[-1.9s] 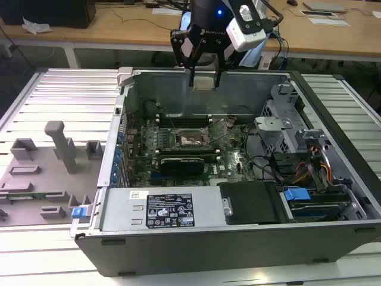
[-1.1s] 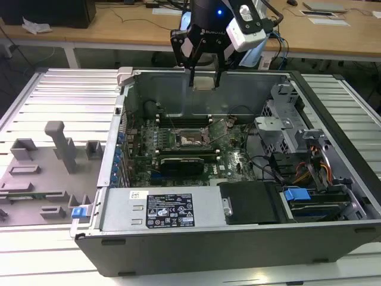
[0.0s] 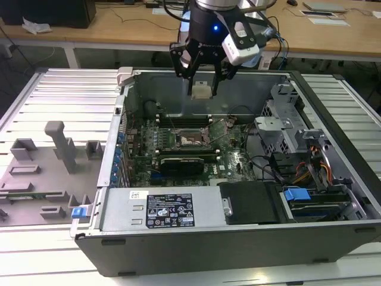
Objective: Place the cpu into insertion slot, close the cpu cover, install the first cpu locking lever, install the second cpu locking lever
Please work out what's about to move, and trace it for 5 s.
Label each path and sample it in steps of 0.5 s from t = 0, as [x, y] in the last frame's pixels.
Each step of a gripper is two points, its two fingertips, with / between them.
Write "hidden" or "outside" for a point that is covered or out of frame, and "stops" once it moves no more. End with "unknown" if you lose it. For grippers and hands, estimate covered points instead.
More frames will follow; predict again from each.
square silver CPU: [201, 92] [200, 96] [199, 99] [199, 101] [199, 104] [199, 106] [198, 108] [198, 109] [199, 111] [199, 113] [199, 115]
gripper: [212, 94]/[191, 93] [210, 98]/[190, 97] [209, 101]/[189, 100] [208, 106]/[189, 105] [208, 108]/[189, 105] [209, 110]/[190, 106] [209, 112]/[191, 107] [209, 114]/[192, 108] [209, 116]/[193, 108] [209, 118]/[194, 109] [209, 120]/[195, 110]

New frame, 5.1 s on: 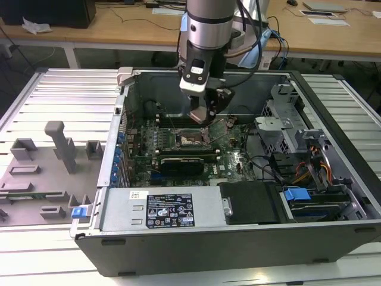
square silver CPU: [199, 115] [199, 116] [200, 118] [200, 119] [200, 120] [200, 121] [200, 122] [199, 125] [198, 127] [197, 129] [196, 130]
gripper: [209, 120]/[195, 110] [208, 122]/[197, 111] [208, 124]/[198, 113] [207, 126]/[200, 114] [206, 128]/[201, 115] [205, 129]/[202, 116] [204, 131]/[202, 118] [202, 132]/[200, 120] [200, 135]/[198, 123] stops

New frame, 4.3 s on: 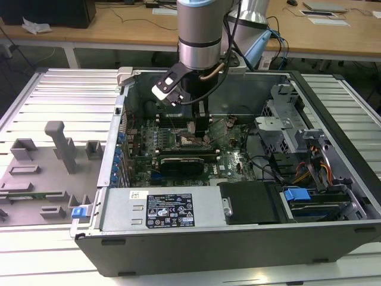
square silver CPU: [197, 128] [196, 129] [195, 130] [194, 131] [193, 133] [192, 134] [191, 135] stops
gripper: [199, 136]/[198, 123] [198, 137]/[197, 124] [197, 136]/[196, 123] [195, 138]/[194, 125] [194, 139]/[193, 127] [193, 141]/[192, 128] [193, 141]/[192, 129] [192, 143]/[191, 131] stops

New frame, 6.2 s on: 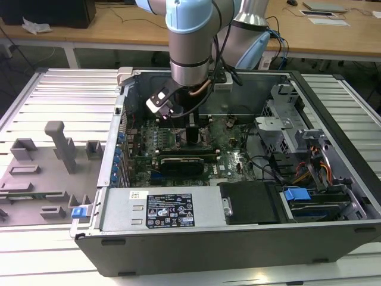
gripper: [192, 145]/[191, 129] [192, 144]/[191, 128] [192, 143]/[191, 130] [192, 140]/[191, 134] [191, 137]/[191, 137] [191, 137]/[191, 137] [191, 138]/[191, 138] [191, 137]/[191, 137] [192, 134]/[192, 134] [192, 129]/[192, 129] [193, 125]/[193, 125]

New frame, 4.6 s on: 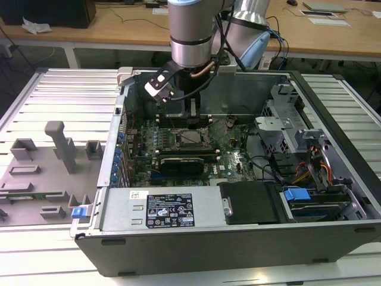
gripper: [193, 128]/[193, 128] [193, 124]/[193, 124] [193, 123]/[193, 123] [193, 123]/[193, 123] [193, 123]/[193, 123] [193, 123]/[193, 123] [197, 123]/[197, 123] [203, 123]/[203, 123] [209, 123]/[209, 123] [218, 123]/[218, 123] [227, 123]/[227, 123]

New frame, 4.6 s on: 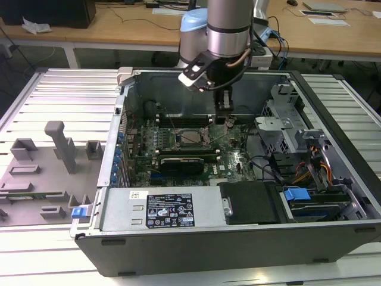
gripper: [219, 123]/[219, 123] [228, 123]/[228, 123] [234, 123]/[233, 123] [235, 124]/[235, 124] [234, 125]/[233, 125] [233, 126]/[233, 126] [233, 126]/[233, 126] [232, 126]/[232, 126] [227, 126]/[227, 126] [225, 126]/[225, 126] [223, 126]/[223, 126]

